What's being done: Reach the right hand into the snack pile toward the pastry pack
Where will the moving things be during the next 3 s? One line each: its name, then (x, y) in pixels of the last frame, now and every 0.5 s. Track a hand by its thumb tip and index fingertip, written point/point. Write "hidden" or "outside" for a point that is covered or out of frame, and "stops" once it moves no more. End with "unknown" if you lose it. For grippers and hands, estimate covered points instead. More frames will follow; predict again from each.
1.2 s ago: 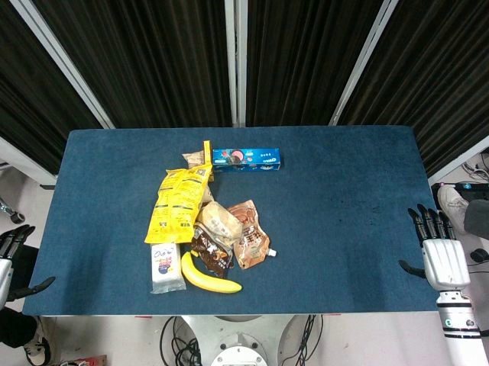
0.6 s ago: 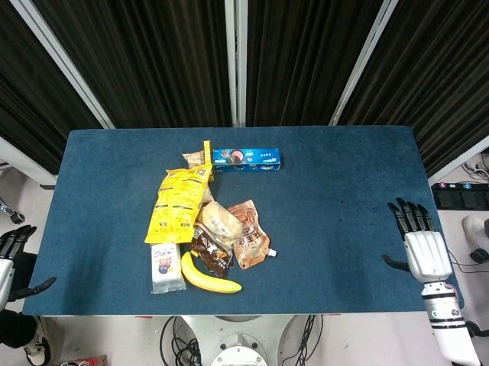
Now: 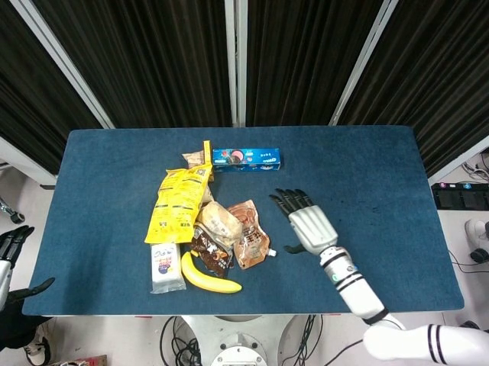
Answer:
pastry in clear wrapper: (220, 223) (219, 223) (218, 223) (219, 217) (224, 203) (230, 190) (233, 182)
left robot hand: (53, 279)/(34, 228) (50, 281)/(29, 231) (49, 281)/(28, 231) stops
right robot hand: (285, 248)/(270, 196) (242, 245)/(227, 198) (222, 238)/(218, 197) (210, 227)/(218, 195) (221, 213)/(224, 181) (231, 198)/(230, 168) (237, 190)/(234, 159)

